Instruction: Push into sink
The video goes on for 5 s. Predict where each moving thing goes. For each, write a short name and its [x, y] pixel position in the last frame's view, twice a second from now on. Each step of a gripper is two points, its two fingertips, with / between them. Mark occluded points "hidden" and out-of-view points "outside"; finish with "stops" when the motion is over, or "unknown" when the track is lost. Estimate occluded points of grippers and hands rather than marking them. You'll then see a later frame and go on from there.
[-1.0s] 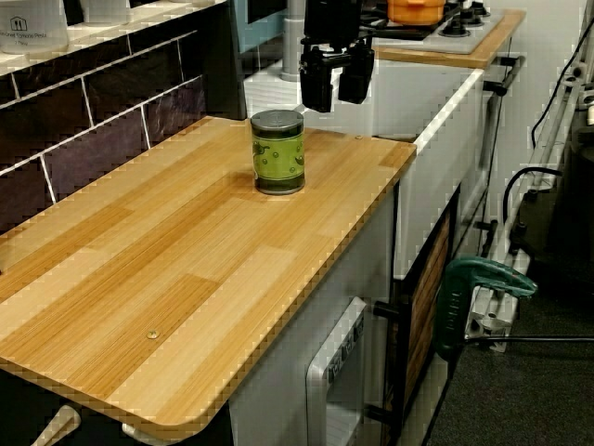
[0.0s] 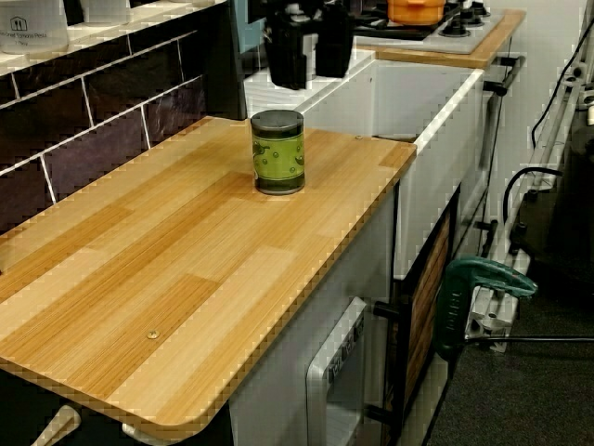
green can: [278, 152] [278, 152] [278, 152] [278, 152] [278, 151] [309, 137] [340, 123] hidden hidden hidden hidden
black gripper: [291, 87]/[329, 75] [257, 133]/[295, 118] [223, 179]/[260, 160] [210, 210]/[245, 190] [210, 232]/[243, 212] [248, 204]/[280, 187] [287, 176]/[317, 162] [315, 154]/[342, 142] [335, 137]/[361, 127] [352, 124]/[376, 114] [352, 124]/[376, 114]

